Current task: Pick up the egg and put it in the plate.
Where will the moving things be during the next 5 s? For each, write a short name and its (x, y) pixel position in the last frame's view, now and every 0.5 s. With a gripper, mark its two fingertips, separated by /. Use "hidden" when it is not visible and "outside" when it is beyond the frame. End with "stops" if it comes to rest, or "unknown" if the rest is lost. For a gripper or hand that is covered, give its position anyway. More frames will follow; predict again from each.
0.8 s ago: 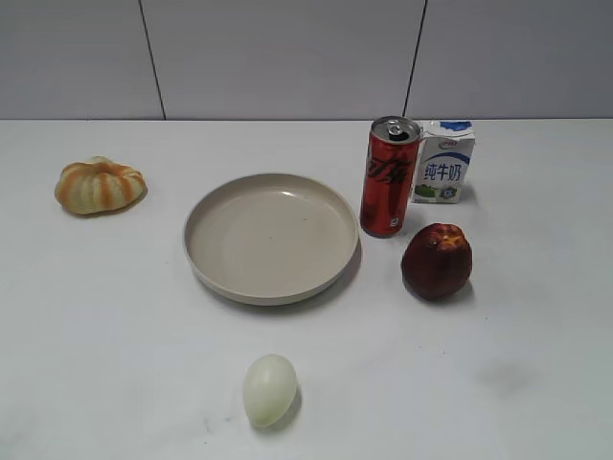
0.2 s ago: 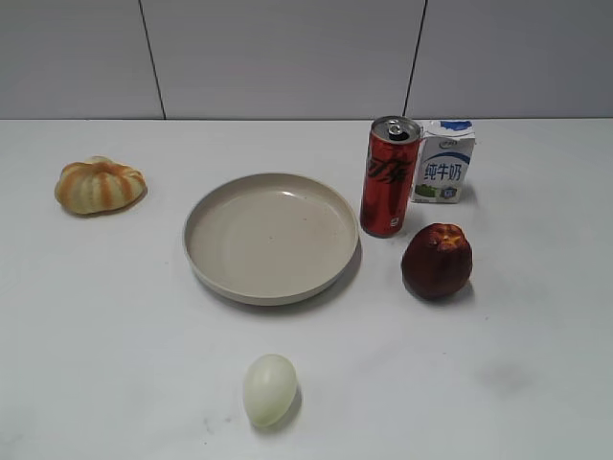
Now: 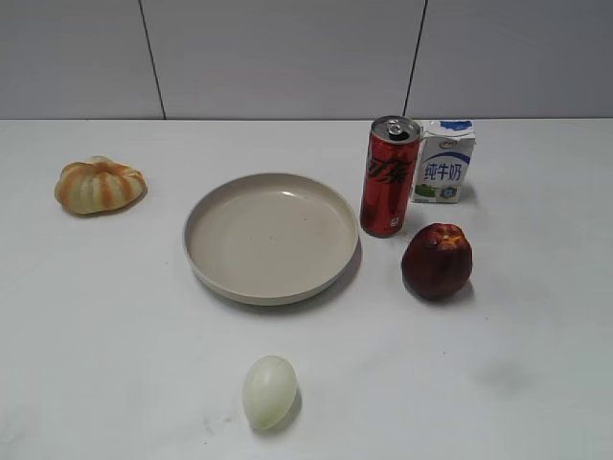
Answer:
pale egg: (270, 390) (270, 390) (270, 390) (270, 390) (262, 390) (248, 380) hidden (248, 228) (254, 230) stops
robot's left gripper: outside (2, 256)/(28, 313) (216, 272)/(238, 326) (229, 361)/(279, 394) (233, 370)/(282, 400) (231, 387)/(271, 411) (247, 251)/(282, 275) (229, 210)/(274, 231) (213, 171)/(260, 194) outside/(57, 120) outside

